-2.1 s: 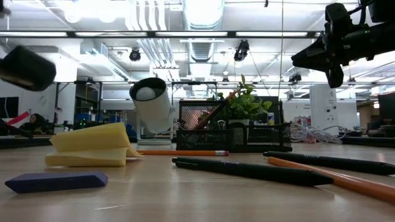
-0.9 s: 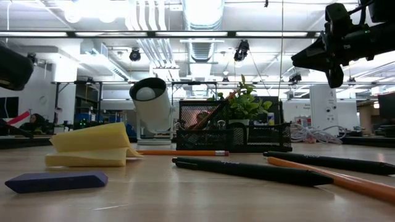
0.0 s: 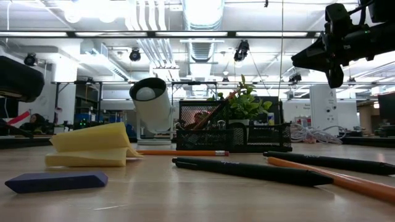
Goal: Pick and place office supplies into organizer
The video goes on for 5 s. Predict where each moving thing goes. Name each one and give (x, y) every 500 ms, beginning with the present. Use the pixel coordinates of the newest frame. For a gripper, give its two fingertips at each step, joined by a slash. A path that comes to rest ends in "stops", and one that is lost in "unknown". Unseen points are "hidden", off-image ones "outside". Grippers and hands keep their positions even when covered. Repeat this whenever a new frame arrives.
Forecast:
yellow-handled scissors: hidden hidden hidden hidden hidden (21, 67) (89, 40) (142, 31) (166, 31) (191, 32) (204, 34)
robot's left gripper: outside outside outside outside outside (56, 49)/(54, 48) (130, 17)/(130, 16) (169, 2)/(169, 1) (190, 2)/(190, 2) (200, 5)/(201, 4) (206, 9)/(207, 9)

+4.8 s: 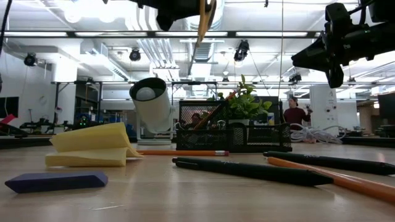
yellow-handled scissors: (202, 32) (206, 36) (217, 42) (215, 51) (214, 61) (213, 73) (213, 79) (210, 86) (207, 92) (206, 94) (216, 102)
robot's left gripper: (205, 7)/(205, 6) (208, 13)/(208, 13) (217, 19)/(217, 18) (219, 27)/(220, 27) (217, 40)/(218, 40) (219, 51)/(219, 51) (220, 57)/(221, 57) (218, 66)/(218, 66) (215, 72)/(216, 72) stops

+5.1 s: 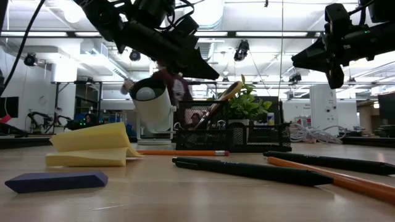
robot's left gripper: (214, 73)/(216, 72) (214, 68)/(217, 67) (215, 44)/(217, 41) (216, 37)/(217, 32) (187, 79)/(186, 75) (163, 126)/(160, 126) (156, 139)/(153, 139) (165, 141)/(162, 141) (168, 148)/(164, 149) (160, 154)/(156, 155) (154, 162)/(153, 162)

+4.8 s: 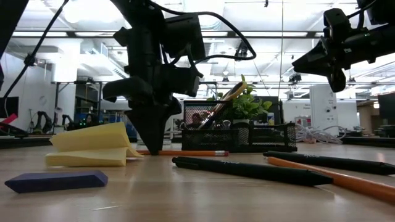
robot's left gripper: (154, 163)/(153, 164) (154, 159)/(154, 159) (156, 144)/(155, 144) (158, 142)/(158, 142) (176, 129)/(166, 128) (188, 120)/(178, 118) (182, 133)/(171, 133) (177, 144)/(166, 144) (166, 155)/(154, 156) (162, 156)/(159, 156) (159, 157)/(159, 157)

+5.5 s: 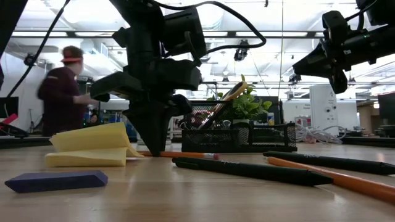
orange pencil: (171, 154) (170, 153) (173, 146) (194, 154) stops
robot's left gripper: (160, 154)/(160, 154) (161, 151)/(161, 151) (164, 143)/(164, 143) (181, 126)/(181, 126) (186, 112)/(186, 112) (209, 33)/(209, 33) (157, 7)/(157, 7) (120, 19)/(120, 19) (106, 15)/(106, 15) (99, 14)/(99, 14) (99, 14)/(99, 14)
robot's right gripper: (292, 69)/(292, 72) (292, 69)/(292, 72) (292, 69)/(292, 72) (292, 69)/(292, 72) (292, 69)/(292, 72) (292, 69)/(292, 72) (292, 67)/(292, 70) (290, 51)/(290, 54) (274, 26)/(275, 39) (238, 25)/(245, 39) (189, 29)/(201, 43)

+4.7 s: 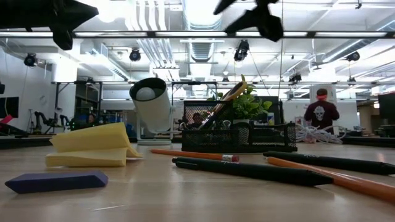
robot's right gripper: (214, 17)/(222, 32) (177, 33)/(191, 48) (179, 97)/(197, 108) (196, 129)/(213, 134) (211, 144)/(225, 146) (179, 104)/(193, 113) (182, 91)/(194, 98) (172, 126)/(186, 129) (180, 142)/(195, 142) (183, 160)/(198, 160) (188, 162)/(199, 162)

